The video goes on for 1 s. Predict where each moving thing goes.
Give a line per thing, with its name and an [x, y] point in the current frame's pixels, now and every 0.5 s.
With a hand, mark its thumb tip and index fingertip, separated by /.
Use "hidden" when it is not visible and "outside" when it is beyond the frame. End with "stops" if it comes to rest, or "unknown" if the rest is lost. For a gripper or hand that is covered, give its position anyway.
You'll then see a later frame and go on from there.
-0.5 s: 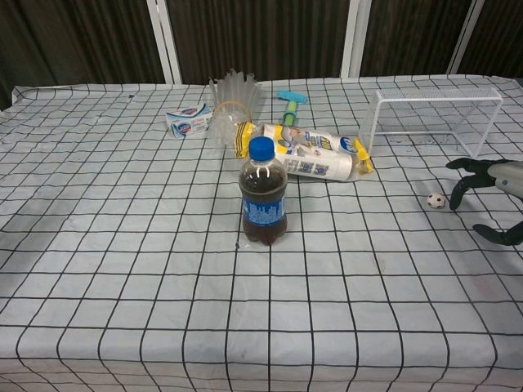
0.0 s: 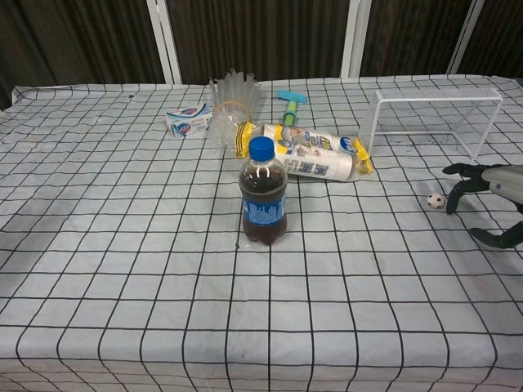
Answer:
small black and white soccer ball: [436, 201] [388, 159] [373, 138]
robot hand: [470, 231]/[449, 213] [498, 178]/[479, 122] outside

